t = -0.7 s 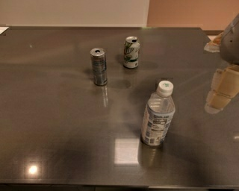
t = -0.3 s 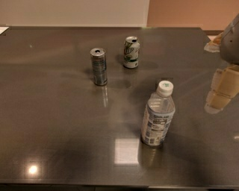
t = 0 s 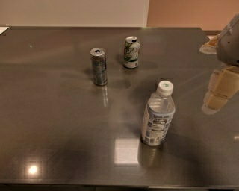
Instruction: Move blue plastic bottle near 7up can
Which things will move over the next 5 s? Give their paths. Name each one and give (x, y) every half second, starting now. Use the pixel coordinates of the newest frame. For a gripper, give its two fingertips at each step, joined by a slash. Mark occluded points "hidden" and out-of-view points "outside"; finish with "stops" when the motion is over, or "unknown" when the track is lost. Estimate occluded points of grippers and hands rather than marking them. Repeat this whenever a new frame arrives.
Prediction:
clear plastic bottle with blue label: (158, 116) (158, 116) (158, 116) (158, 116) (158, 116) (158, 117) (157, 115) (155, 104) (153, 76) (152, 53) (154, 43)
robot gripper: (206, 112)/(201, 50) (197, 120)/(187, 61) (190, 132)/(175, 72) (184, 144)/(163, 82) (179, 151)/(154, 87) (160, 133)/(147, 95) (152, 123)/(144, 98) (149, 110)/(143, 88) (146, 80)/(143, 61) (145, 55)/(144, 39) (146, 44)/(147, 29)

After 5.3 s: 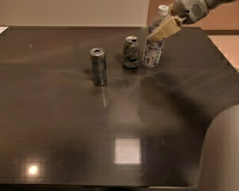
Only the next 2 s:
clear plastic bottle with blue label: (155, 38) (158, 43) (157, 46) (155, 48) (153, 49)
robot gripper: (148, 38)/(149, 25) (151, 43)/(151, 30) (150, 46)/(151, 34) (148, 48)/(149, 36) (146, 49)/(146, 37)

